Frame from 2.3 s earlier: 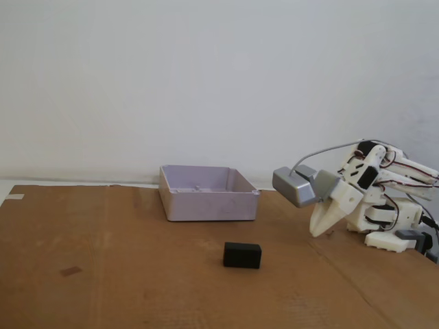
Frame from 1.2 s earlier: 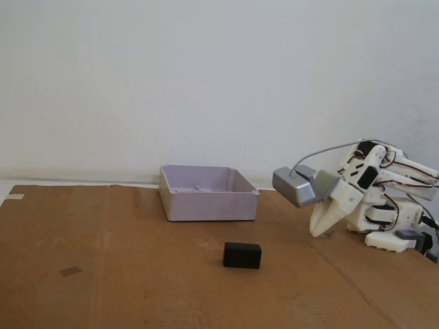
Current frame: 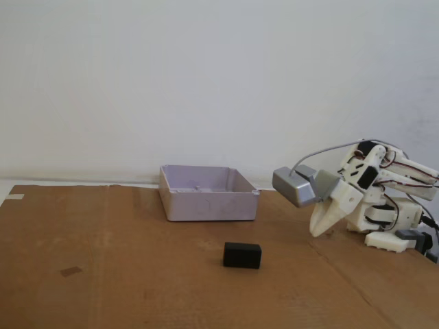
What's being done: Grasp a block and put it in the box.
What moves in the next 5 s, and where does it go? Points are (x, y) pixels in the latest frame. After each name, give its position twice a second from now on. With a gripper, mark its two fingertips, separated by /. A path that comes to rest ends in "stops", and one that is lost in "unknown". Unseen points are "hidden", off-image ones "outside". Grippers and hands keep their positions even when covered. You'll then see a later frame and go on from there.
gripper: (311, 234)/(310, 233) (311, 234)/(310, 233) (310, 232)/(310, 232) (310, 233)/(310, 232) (304, 225)/(303, 225) (297, 203)/(297, 203) (289, 192)/(289, 191) (272, 194)/(271, 194) (263, 202)/(262, 202) (257, 213)/(256, 213) (253, 221)/(252, 221)

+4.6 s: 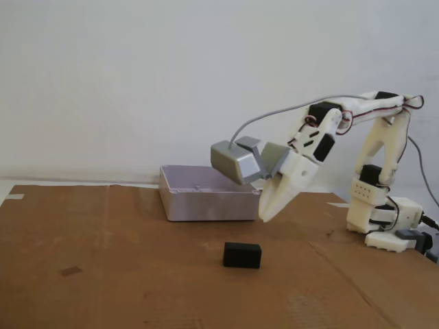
gripper: (258, 218)/(257, 217) (253, 222)/(252, 221) (248, 218)/(247, 218) (247, 231)/(247, 231) (245, 229)/(236, 222) (247, 227)/(215, 205) (254, 243)/(220, 224) (247, 249)/(212, 229) (249, 259)/(214, 241) (245, 261)/(210, 244) (238, 262)/(203, 245)

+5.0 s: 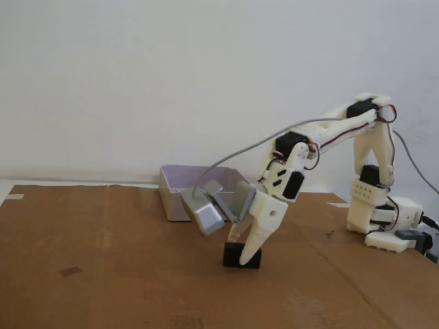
black rectangular block: (242, 255) (242, 255) (242, 255) (242, 256) (242, 257) (242, 257) (243, 255) (244, 251) (243, 233) (238, 205) (225, 174)
gripper: (238, 262)/(203, 245) (239, 265)/(204, 249) (240, 268)/(205, 253) (236, 266)/(223, 260) (237, 266)/(227, 262) (237, 266)/(227, 262) (237, 266)/(227, 262) (237, 261)/(227, 256) (236, 240)/(226, 235) (230, 211)/(221, 204) (214, 169)/(207, 161)

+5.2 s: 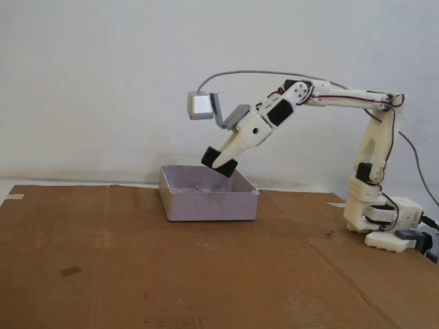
black rectangular block: (219, 162) (220, 162) (230, 182) (228, 184) (225, 186) (217, 187) (208, 189) (208, 192) stops
gripper: (209, 163)/(203, 155) (209, 155)/(204, 148) (222, 185)/(217, 179) (216, 178)/(211, 171) (217, 189)/(212, 182) (202, 185)/(198, 178) (196, 192)/(192, 186) (201, 196)/(197, 190) (203, 195)/(198, 189) (203, 195)/(197, 188) (196, 188)/(182, 165)

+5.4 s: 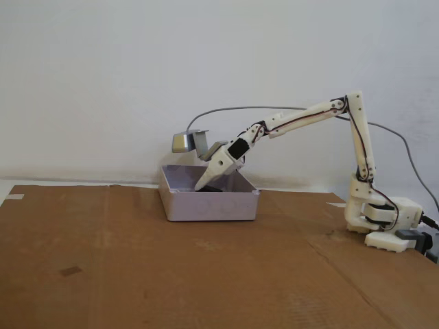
gripper: (197, 186)/(182, 160) (199, 185)/(180, 154) (197, 174)/(179, 140) (194, 150)/(181, 113) (192, 131)/(180, 90) (199, 105)/(193, 61) (201, 88)/(200, 67) (225, 97)/(225, 97) (247, 122)/(247, 122) (258, 144)/(258, 144) (264, 171)/(264, 171)

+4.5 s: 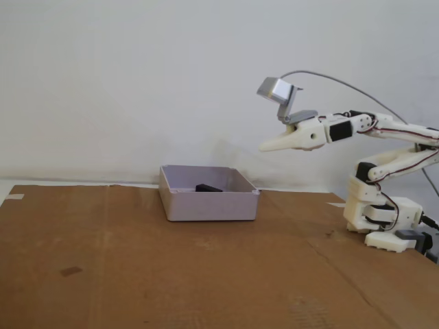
gripper: (257, 143)/(257, 143) (264, 170)/(264, 170) (268, 188)/(268, 188) (270, 181)/(270, 181) (270, 178)/(270, 178) (282, 199)/(282, 199) (304, 228)/(304, 228) (309, 231)/(309, 231) stops

